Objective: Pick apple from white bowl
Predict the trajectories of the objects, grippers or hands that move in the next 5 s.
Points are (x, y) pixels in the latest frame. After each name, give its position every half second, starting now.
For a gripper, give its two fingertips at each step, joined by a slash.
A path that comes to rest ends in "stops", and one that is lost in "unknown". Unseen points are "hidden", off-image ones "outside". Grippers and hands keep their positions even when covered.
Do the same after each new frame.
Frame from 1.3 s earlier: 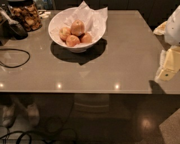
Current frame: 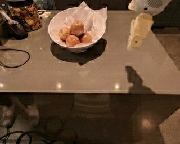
robot gripper: (130, 49)/(129, 8) (119, 42)/(117, 2) (108, 34)/(108, 0) (99, 27)/(99, 0) (92, 24)/(93, 0) (85, 22)/(86, 0) (81, 21)/(82, 0) (80, 22)/(81, 0) (79, 24)/(80, 0) (78, 26)/(79, 2) (76, 28)/(78, 7)

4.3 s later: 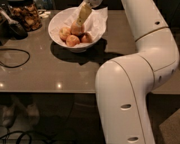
red apple: (78, 28) (78, 28) (78, 28) (78, 28) (78, 28) (78, 28) (78, 28) (78, 28) (78, 28) (77, 27) (73, 20)
robot gripper: (78, 26)/(79, 1) (77, 27)/(79, 5) (76, 29)/(78, 9) (75, 29)/(78, 11) (76, 31)/(79, 13) (76, 33)/(79, 16) (76, 34)/(78, 19) (76, 34)/(78, 22) (76, 34)/(78, 24) (76, 33)/(78, 23) (72, 26)/(74, 15)

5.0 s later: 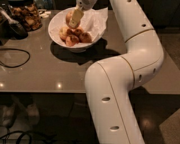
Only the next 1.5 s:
red apple: (73, 20) (70, 13) (68, 8) (67, 4)
robot gripper: (72, 26)/(74, 15) (69, 19)/(72, 9) (68, 13)/(70, 3) (67, 10)/(69, 0)

